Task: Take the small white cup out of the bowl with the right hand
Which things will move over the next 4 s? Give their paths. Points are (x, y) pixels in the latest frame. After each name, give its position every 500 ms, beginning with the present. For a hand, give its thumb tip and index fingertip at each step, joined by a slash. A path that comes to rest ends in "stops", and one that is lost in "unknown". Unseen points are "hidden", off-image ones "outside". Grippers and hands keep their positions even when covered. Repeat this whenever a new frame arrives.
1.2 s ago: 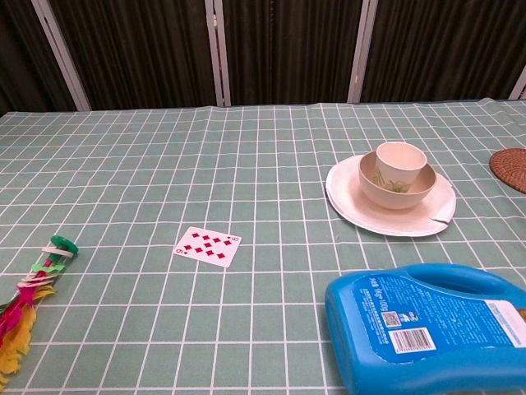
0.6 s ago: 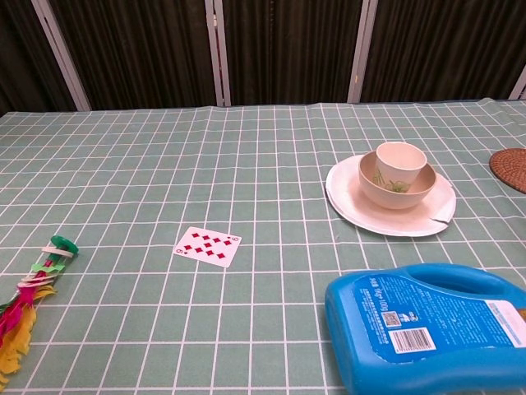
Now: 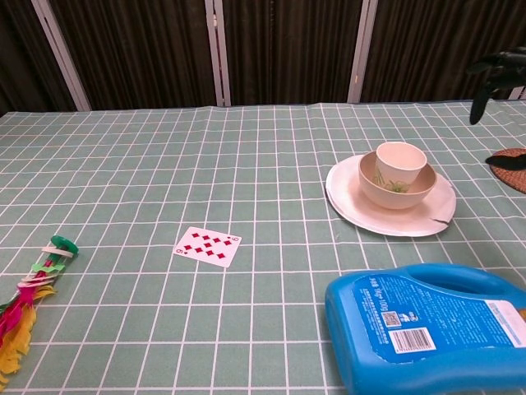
small white cup: (399, 170) (399, 170) (399, 170) (396, 168) (405, 148) (485, 129) (524, 171) (524, 201) (524, 205)
right robot hand: (486, 160)/(473, 123) (442, 172)/(437, 148) (419, 178)/(417, 161) (409, 172)/(409, 161) (420, 145)/(419, 138) outside outside outside outside

